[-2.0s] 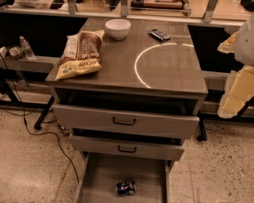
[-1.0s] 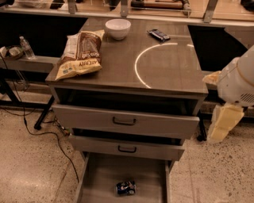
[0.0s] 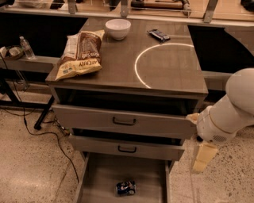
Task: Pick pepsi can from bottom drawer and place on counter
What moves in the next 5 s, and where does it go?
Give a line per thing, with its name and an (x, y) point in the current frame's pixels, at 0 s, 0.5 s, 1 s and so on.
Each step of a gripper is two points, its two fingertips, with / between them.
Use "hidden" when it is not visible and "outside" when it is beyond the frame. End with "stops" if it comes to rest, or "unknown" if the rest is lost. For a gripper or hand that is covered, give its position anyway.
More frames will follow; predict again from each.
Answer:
robot gripper: (187, 117)/(196, 171) (176, 133)/(184, 185) (164, 149)/(172, 199) (152, 157)/(157, 201) (148, 159)/(150, 201) (138, 163)/(139, 201) (133, 167)/(132, 201) (133, 170)/(129, 201) (133, 170)/(127, 201) (132, 171)/(125, 201) (131, 171)/(122, 201)

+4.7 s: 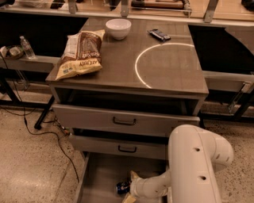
blue pepsi can: (126, 188) (126, 188) (127, 183) (129, 184) (138, 183) (145, 182) (155, 179) (167, 176) (174, 173) (182, 168) (204, 157)
robot gripper: (131, 171)/(123, 201) (130, 172)/(121, 200) (128, 175)/(122, 191) (131, 178)/(126, 193) (140, 175)/(135, 191) (148, 174)/(141, 190) (158, 172)/(151, 188) (172, 169)/(164, 185) (179, 166)/(171, 182) (188, 161)/(178, 177) (213, 150)/(200, 165)

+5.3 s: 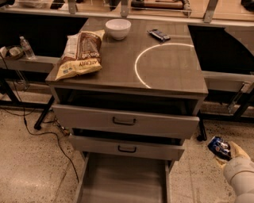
blue pepsi can: (221, 149) (226, 140) (237, 117) (236, 93) (217, 74) (199, 61) (181, 52) (183, 50) (183, 46) (183, 37) (179, 41)
robot gripper: (231, 142)/(215, 158) (237, 134)/(221, 150) (248, 111)/(229, 126) (247, 87)/(226, 101) (230, 67)/(207, 83) (211, 53)/(189, 73) (191, 43)/(171, 65) (194, 42)/(172, 62) (195, 39)/(171, 57) (196, 34)/(172, 45) (190, 38)/(168, 46)

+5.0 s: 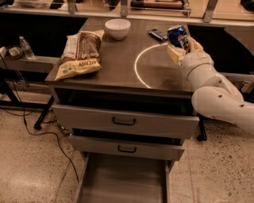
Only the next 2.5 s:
blue pepsi can: (179, 41) (178, 48) (181, 58) (182, 61) stops
robot gripper: (190, 38)/(168, 46) (189, 46)/(167, 53) (192, 57)/(169, 61) (204, 64)/(160, 70) (223, 59)/(178, 65) (246, 48)/(211, 52)

